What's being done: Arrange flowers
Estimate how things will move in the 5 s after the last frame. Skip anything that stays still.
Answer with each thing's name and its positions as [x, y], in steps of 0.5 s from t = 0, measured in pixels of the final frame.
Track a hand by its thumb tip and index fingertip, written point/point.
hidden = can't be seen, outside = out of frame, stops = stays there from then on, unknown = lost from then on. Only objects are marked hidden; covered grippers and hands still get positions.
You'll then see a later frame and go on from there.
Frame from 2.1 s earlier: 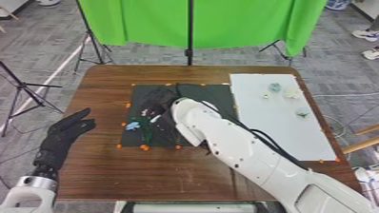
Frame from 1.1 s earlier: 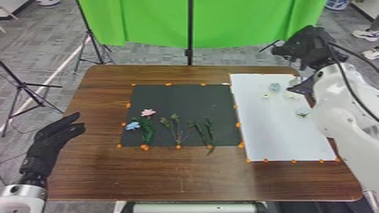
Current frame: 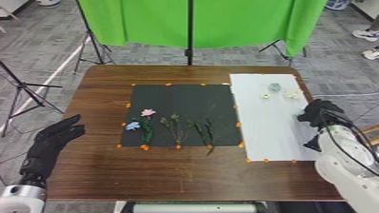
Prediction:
pale blue rosebud: [303, 112] hidden [288, 109] [251, 88] [189, 86] [167, 99] [165, 106] [165, 111] [162, 116] [159, 120] [159, 123]
right hand: [307, 122]/[297, 118] [297, 122]/[288, 119] [290, 115]/[284, 111] [254, 93]/[247, 88] [190, 91]/[187, 82] [167, 103]/[166, 94] [164, 110]/[164, 101] [162, 111]/[164, 102] [160, 105]/[163, 95] [157, 100]/[163, 89] [155, 119]/[152, 111]

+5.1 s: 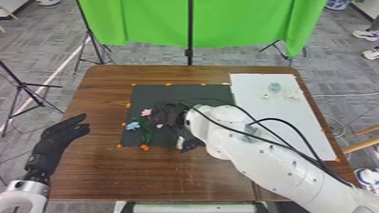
pale blue rosebud: [159, 123] [164, 122] [162, 116] stops
small white flower: [265, 95] [265, 95] [265, 95] [265, 95] [265, 95] [265, 95] [265, 95] [265, 95] hidden [196, 91] [176, 108]
right hand: [154, 124]/[150, 117] [159, 123]/[156, 117] [166, 114]/[165, 106] [207, 105]/[202, 99] [248, 97]/[240, 91] [272, 94]/[262, 89] [269, 99]/[261, 96] [267, 101]/[261, 99] [238, 91]/[235, 86] [197, 93]/[196, 86] [177, 110]/[176, 104]

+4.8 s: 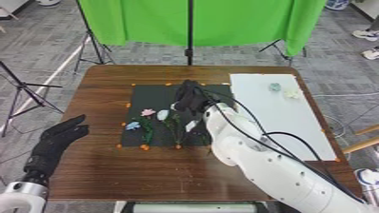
small white flower: [175, 106] [178, 109] [180, 115] [189, 120] stops
large cream flower: [291, 93] [291, 93] [291, 93] [291, 93] [291, 93] hidden hidden [290, 99] [269, 85] [217, 92] [205, 103]
right hand: [176, 109]/[175, 102] [178, 112]/[177, 105] [178, 117]/[177, 109] [184, 113]/[183, 106] [200, 86]/[203, 78] [281, 89]/[271, 88] [293, 99]/[285, 99] [292, 104]/[286, 100] [268, 87]/[266, 81] [218, 92]/[218, 85] [206, 101]/[208, 94]

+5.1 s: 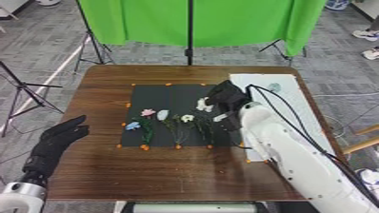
large cream flower: [205, 105] [202, 111] [204, 117] [208, 122] stops
round blue-green flower: [275, 88] [275, 88] [275, 88] [275, 88] hidden hidden hidden [266, 84] [254, 82] [229, 108] [226, 119]
right hand: [206, 103]/[208, 96] [207, 114]/[201, 106] [210, 117]/[201, 109] [220, 100]/[217, 93] [237, 78]/[243, 71] [250, 83]/[251, 77] [262, 88]/[260, 82] [268, 88]/[264, 82] [259, 85]/[256, 79] [234, 110]/[233, 105] [231, 121]/[229, 116]

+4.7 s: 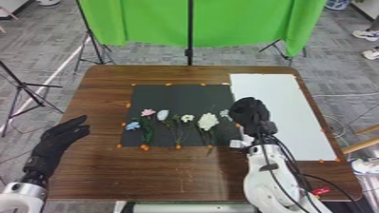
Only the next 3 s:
round blue-green flower: [226, 115] [225, 122] [223, 128] stops
left hand: [89, 131]/[86, 116] [91, 131]/[88, 115] [91, 131]/[89, 115] [91, 131]/[89, 115] [92, 131]/[90, 115] [91, 121]/[87, 107] [90, 111]/[85, 99]
right hand: [232, 117]/[230, 111] [230, 124]/[229, 119] [225, 124]/[230, 116] [224, 123]/[230, 116] [220, 124]/[226, 117] [235, 108]/[240, 99] [250, 93]/[254, 82]

